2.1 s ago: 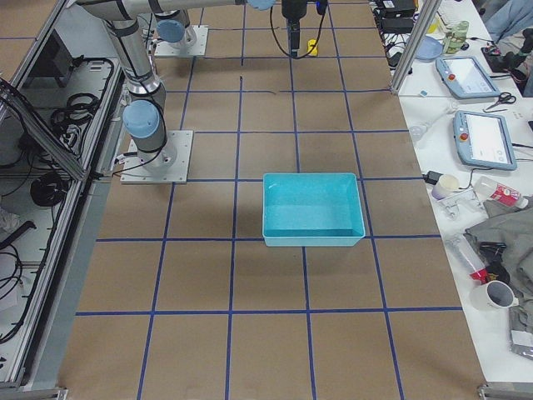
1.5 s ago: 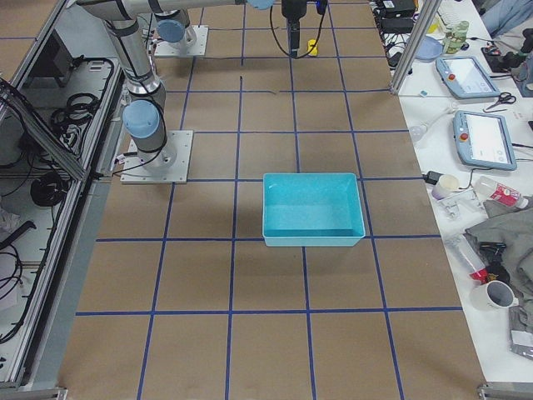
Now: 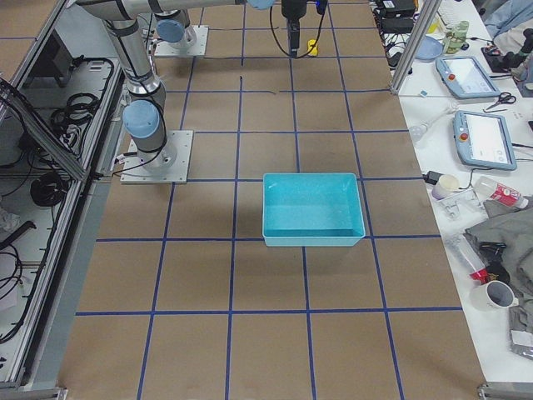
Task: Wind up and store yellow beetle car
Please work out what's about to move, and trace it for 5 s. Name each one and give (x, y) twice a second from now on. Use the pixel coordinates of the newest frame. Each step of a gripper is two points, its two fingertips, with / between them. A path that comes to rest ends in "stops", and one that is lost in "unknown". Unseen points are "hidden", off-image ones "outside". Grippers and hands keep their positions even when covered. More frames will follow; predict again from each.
right gripper: outside outside outside outside (301, 18)/(315, 18) (302, 27)/(317, 27) (303, 36)/(319, 36) (304, 42)/(320, 43) (305, 43)/(319, 44) stops

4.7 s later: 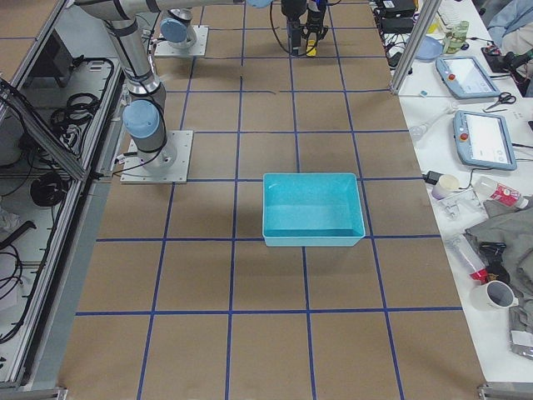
right gripper: (306, 45)/(316, 46) (307, 48)/(317, 49) (308, 51)/(318, 51) (309, 53)/(319, 53) (310, 53)/(320, 53) (309, 50)/(319, 50) (309, 47)/(318, 47) (308, 44)/(317, 44) (306, 42)/(316, 42) (305, 38)/(317, 38) (305, 33)/(320, 34)

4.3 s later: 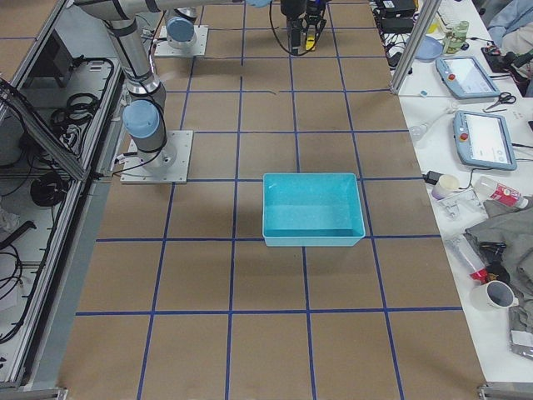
yellow beetle toy car: (310, 43) (310, 48) (311, 53) (311, 67) (311, 72) stops
left gripper: (295, 55)/(295, 47) (295, 55)/(295, 47) (295, 55)/(295, 47) (295, 55)/(295, 47) (296, 55)/(295, 47) (297, 55)/(296, 46) (299, 54)/(296, 46) (304, 54)/(298, 46) (314, 54)/(301, 47) (319, 58)/(302, 54) (321, 64)/(302, 63)
right gripper: (306, 40)/(316, 40) (305, 35)/(319, 36) (304, 29)/(321, 30) outside outside outside outside outside outside outside outside

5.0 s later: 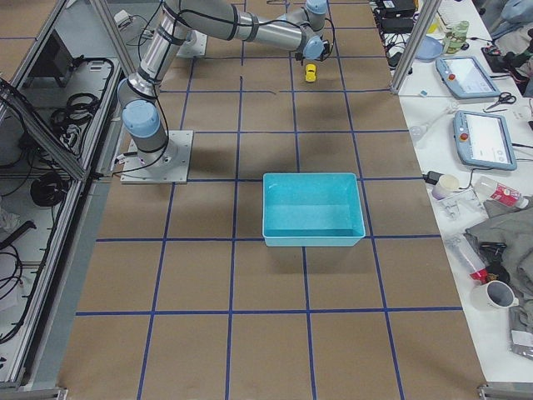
yellow beetle toy car: (311, 72) (314, 70) (317, 68) (318, 85) (319, 119) (320, 153) (318, 179) (313, 194) (308, 210) (306, 215) (306, 215)
left gripper: (321, 64)/(302, 63) (322, 66)/(307, 65) (323, 67)/(311, 66) (324, 85)/(313, 84) (325, 119)/(314, 117) (326, 153)/(314, 151) (325, 176)/(310, 173) (323, 186)/(300, 182) (320, 195)/(291, 191) (311, 162)/(283, 155) (300, 111)/(277, 98)

